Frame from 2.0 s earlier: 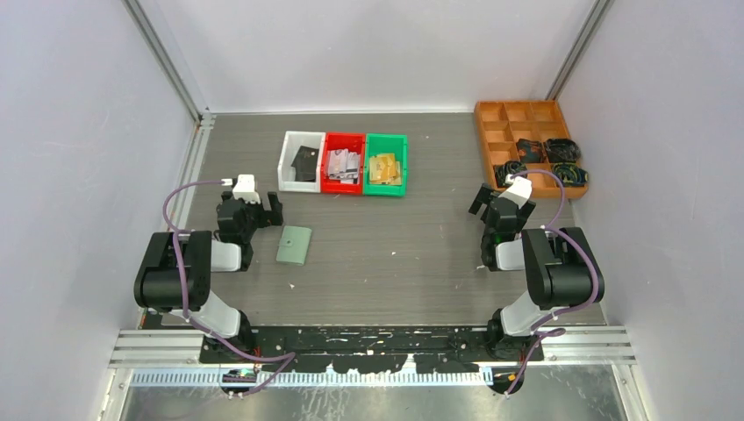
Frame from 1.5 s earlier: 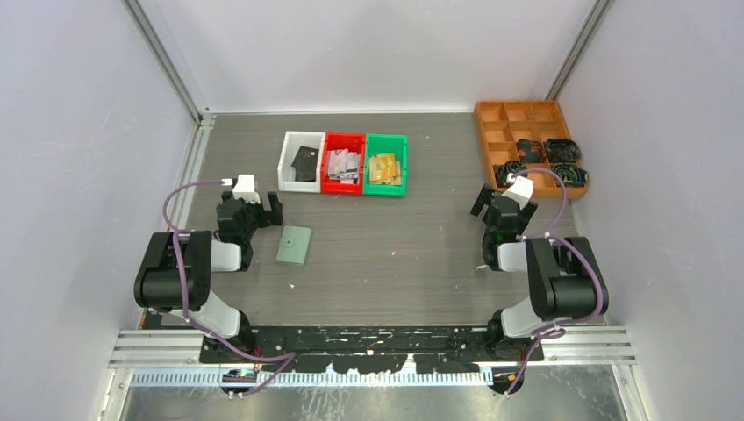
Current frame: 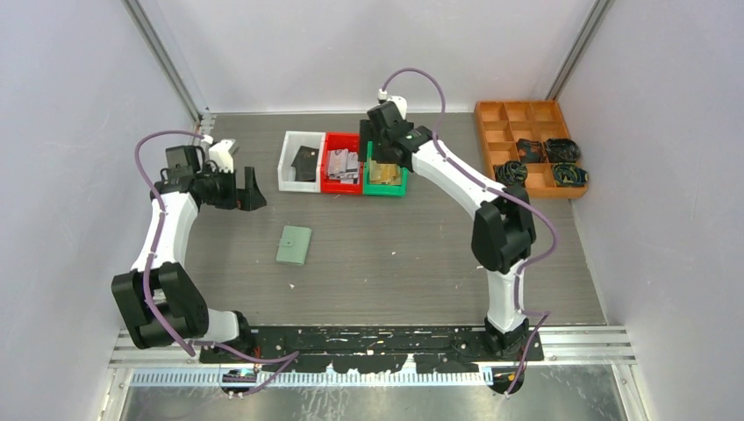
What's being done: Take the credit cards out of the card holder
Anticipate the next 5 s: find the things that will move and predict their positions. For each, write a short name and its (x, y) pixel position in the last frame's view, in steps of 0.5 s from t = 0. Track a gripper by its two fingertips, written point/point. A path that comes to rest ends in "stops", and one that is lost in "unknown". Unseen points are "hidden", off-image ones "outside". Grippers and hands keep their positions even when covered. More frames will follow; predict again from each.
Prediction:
pale green card holder: (294, 244) (294, 244) (294, 244) (294, 244) (294, 244) (294, 244) (294, 244) (298, 245) (310, 248) stops
white bin: (301, 162) (301, 162) (309, 166) (328, 170) (341, 169) (349, 169) stops
red bin: (343, 163) (343, 163) (352, 169) (370, 174) (383, 173) (392, 172) stops
green bin: (385, 165) (385, 165) (395, 170) (413, 178) (426, 177) (435, 177) stops
robot's left gripper: (236, 198)/(265, 201) (238, 204)/(266, 209) (240, 208)/(267, 213) (254, 215)/(279, 226) (270, 223)/(292, 238) (250, 211)/(275, 219) (228, 213)/(254, 214) (223, 213)/(249, 212) (226, 213)/(250, 212) stops
robot's right gripper: (366, 155)/(396, 156) (359, 172)/(378, 170) (370, 175)/(379, 175) (391, 185)/(400, 186) (402, 175)/(424, 177) (328, 197)/(358, 184) (275, 243)/(301, 223) (286, 244)/(313, 227) (307, 248)/(335, 232) (301, 256)/(329, 240) (304, 259)/(332, 243)

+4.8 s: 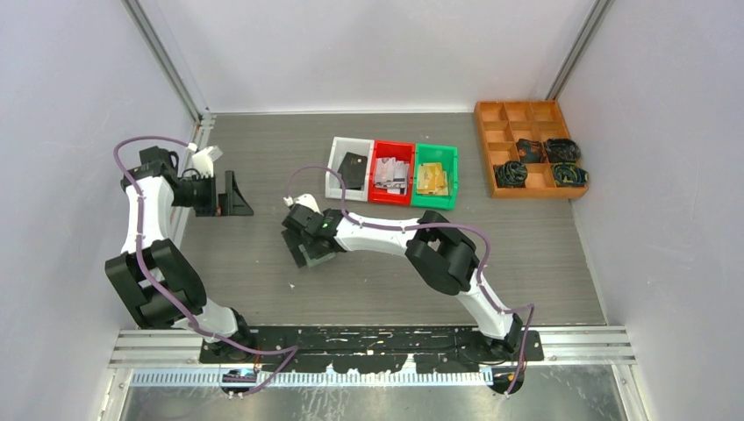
pale green card holder: (314, 247) (315, 243) (312, 237) (293, 215) (290, 204) (291, 198) (288, 189) (282, 183) (280, 175) (279, 176) (280, 193)
robot's left gripper: (229, 212)/(252, 211) (233, 213)/(255, 210) (248, 210)/(268, 202) (262, 208)/(273, 193) (268, 207)/(273, 192) (265, 208)/(268, 185) (274, 200)/(274, 173) (275, 187)/(274, 169) (267, 159)/(267, 157) (267, 151)/(267, 149) (276, 165)/(277, 165)
robot's right gripper: (304, 259)/(333, 244) (308, 256)/(329, 245) (297, 240)/(320, 228) (281, 215)/(306, 205) (278, 210)/(303, 201) (283, 195)/(308, 187) (278, 180)/(302, 175) (273, 178)/(297, 172) (268, 188)/(299, 180) (295, 202)/(317, 196) (285, 202)/(289, 205)

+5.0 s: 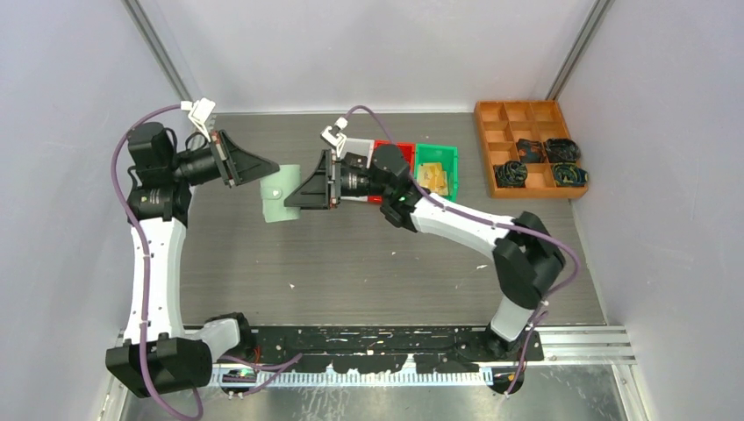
pale green card holder: (280, 193) (282, 188) (290, 177) (282, 190) (282, 194) (279, 191) (276, 188) (277, 189) (277, 188) stops
robot's right gripper: (285, 202)/(289, 205) (279, 208)/(278, 210) (287, 199)/(287, 200) (280, 213)/(280, 213) (282, 215)/(284, 215) (305, 178)/(318, 174) (280, 192)/(293, 194) (271, 187)/(281, 190) (263, 184)/(269, 189) (256, 177)/(257, 179) (280, 169)/(289, 175)

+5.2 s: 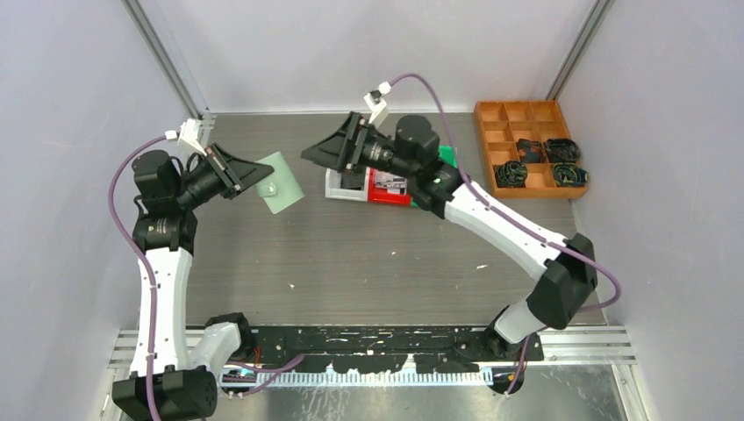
pale green card holder: (279, 183) (282, 181) (283, 181) (285, 182) (289, 177) (294, 173) (292, 179) (286, 190) (287, 187) (291, 183) (294, 184)
robot's left gripper: (268, 169)/(270, 168) (273, 165)/(274, 164) (273, 168)/(276, 164) (278, 188)/(281, 187) (279, 199)/(282, 200) (279, 205)/(284, 208) (255, 191)/(275, 194) (273, 193)/(282, 197) (280, 202)/(281, 204) stops
robot's right gripper: (301, 156)/(312, 161) (294, 187)/(309, 188) (286, 189)/(288, 189) (294, 194)/(297, 194) (299, 195)/(302, 195) (307, 184)/(310, 183) (304, 189)/(307, 189) (297, 201)/(299, 200) (299, 197)/(300, 196) (303, 192)/(305, 191) (308, 194)/(309, 193)

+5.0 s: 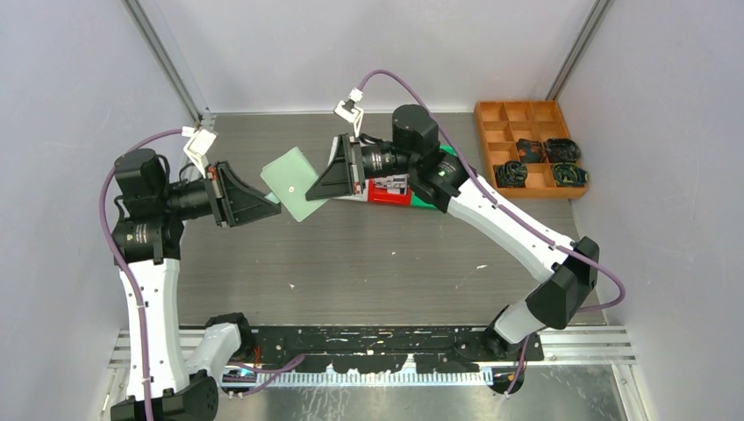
pale green card holder: (294, 184) (299, 185) (298, 183) (266, 222) (263, 235) (259, 223) (247, 214) (248, 219) (297, 184) (290, 237) (287, 233)
robot's left gripper: (280, 205)/(280, 208) (277, 204)/(278, 207) (277, 204)/(277, 205) (257, 204)/(259, 205) (248, 217)/(249, 219) (244, 203)/(246, 204) (236, 196)/(238, 196) (237, 196)/(240, 195) (242, 202)/(272, 211) (263, 208)/(280, 225) (276, 220)/(280, 226)
robot's right gripper: (308, 194)/(309, 193) (312, 196)/(313, 195) (311, 195)/(311, 194) (311, 192)/(327, 187) (311, 219)/(330, 201) (285, 254)/(305, 219) (245, 268)/(271, 233) (260, 223)/(260, 223) (311, 178)/(311, 178) (300, 232)/(300, 232) (293, 229)/(293, 228)

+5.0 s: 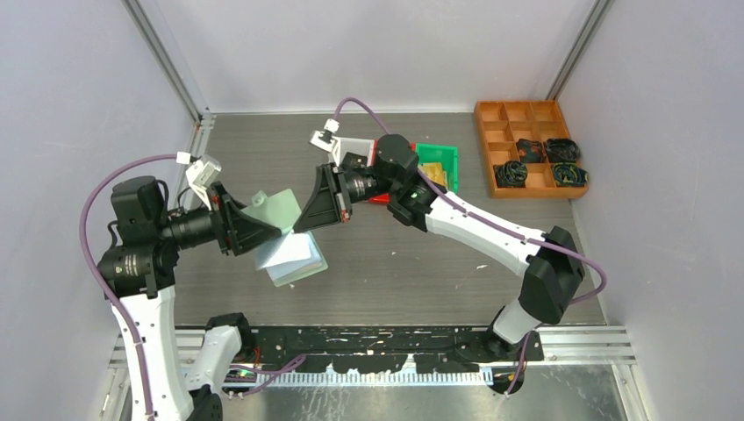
pale green card holder: (287, 236) (285, 208) (283, 194) (281, 189) (279, 188) (278, 187) (277, 186) stops
robot's left gripper: (275, 220)/(281, 228) (280, 199)/(281, 199) (277, 180)/(277, 180) (276, 179)/(276, 178) (274, 176)/(274, 176) stops
robot's right gripper: (293, 228)/(293, 228) (313, 225)/(312, 221) (320, 223)/(320, 220) (318, 212)/(320, 210) (318, 211)/(320, 208) (315, 209)/(317, 207) (317, 223)/(318, 218) (314, 211)/(315, 207) (312, 206)/(314, 202) (312, 203)/(314, 199) (311, 192)/(314, 188)

